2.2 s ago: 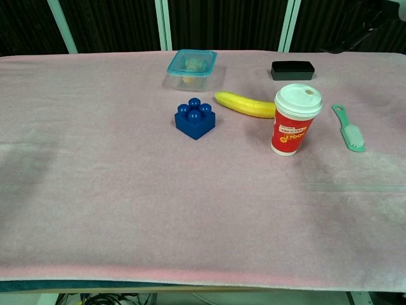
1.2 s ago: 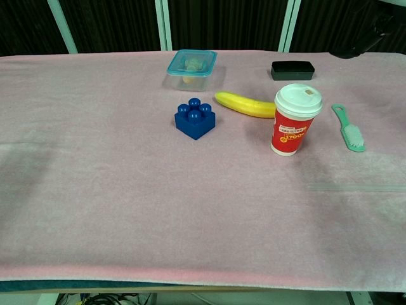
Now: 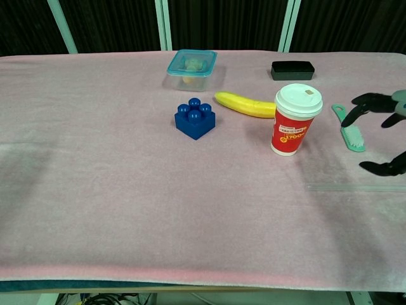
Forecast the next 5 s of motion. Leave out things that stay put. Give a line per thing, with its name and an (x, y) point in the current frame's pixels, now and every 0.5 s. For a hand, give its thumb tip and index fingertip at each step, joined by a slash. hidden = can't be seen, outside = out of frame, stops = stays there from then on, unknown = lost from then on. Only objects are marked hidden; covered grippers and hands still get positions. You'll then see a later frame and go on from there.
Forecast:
clear plastic straw: (358, 188) (358, 188) (358, 188) (358, 188) (358, 189) (359, 192) (359, 179) (373, 100) (362, 51) (344, 17) (335, 13)
right robot hand: (360, 165)/(342, 126) (331, 183)/(324, 161) (330, 191)/(329, 175) (330, 193)/(331, 183) (328, 194)/(331, 185) (327, 192)/(332, 185) (330, 173)/(335, 164) (371, 89)/(376, 79) outside outside outside

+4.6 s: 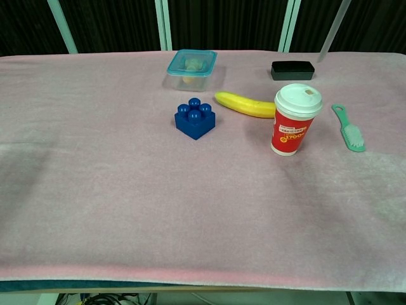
clear plastic straw: (339, 17) (334, 12) (321, 16) (319, 25) (327, 34) (334, 35) (333, 36) (331, 39) (328, 44) (324, 54) (321, 70)
right robot hand: outside outside outside outside outside (341, 0)/(348, 0) (338, 1)/(345, 0) (336, 4)/(344, 0) (332, 11)/(340, 2) (326, 27)/(336, 14) (321, 50)/(332, 37)

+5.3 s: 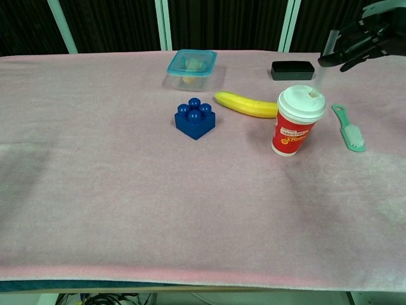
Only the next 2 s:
clear plastic straw: (318, 81) (310, 96) stops
right robot hand: (318, 61)/(329, 49) (327, 62)/(330, 31) (341, 51)/(344, 15) outside outside

